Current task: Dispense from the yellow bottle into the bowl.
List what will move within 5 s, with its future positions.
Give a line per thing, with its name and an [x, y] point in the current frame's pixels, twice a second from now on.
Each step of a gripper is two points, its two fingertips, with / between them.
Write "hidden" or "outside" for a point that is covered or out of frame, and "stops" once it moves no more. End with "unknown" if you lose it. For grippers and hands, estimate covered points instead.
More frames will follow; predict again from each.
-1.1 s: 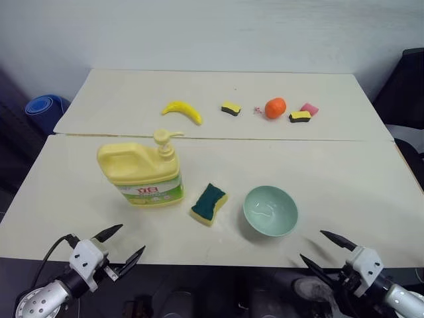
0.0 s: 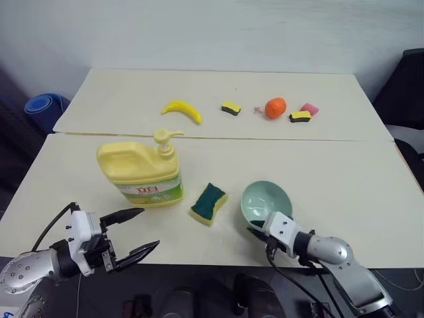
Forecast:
green and yellow sponge: [209, 204] [205, 203] [205, 202] [204, 194] [237, 170] [329, 182] hidden hidden hidden [325, 184] [325, 184]
light green bowl: [266, 206] [263, 198] [263, 198] [261, 197] [262, 197] [258, 196] [254, 186] [250, 176] [240, 164] [205, 144] [203, 144]
left gripper: [145, 209]/[160, 240] [146, 215]/[162, 247] [139, 217]/[155, 246] [139, 214]/[157, 243] [151, 208]/[167, 238] [166, 202]/[179, 233] [156, 189]/[168, 218] [145, 175]/[158, 203] [140, 154]/[153, 179] [156, 105]/[170, 120] [164, 113]/[166, 116]
right gripper: [250, 221]/[246, 228] [251, 184]/[243, 211] [208, 193]/[201, 220] [202, 188]/[196, 202] [243, 170]/[239, 175] [335, 170]/[330, 184] [302, 175]/[297, 187] [270, 181]/[264, 191] [238, 181]/[232, 190] [209, 160]/[205, 172] [207, 160]/[203, 172]

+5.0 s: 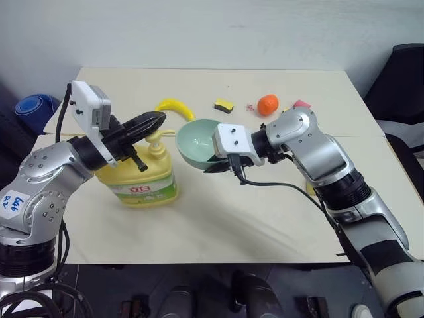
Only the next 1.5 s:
light green bowl: [203, 144] [198, 142] [206, 143] [229, 154]
left gripper: [164, 113]/[166, 116] [164, 115]/[167, 118] [156, 118]/[159, 121] [140, 120]/[143, 123]
right gripper: [207, 160]/[203, 172] [203, 158]/[199, 170] [210, 159]/[205, 171] [231, 168]/[225, 179]

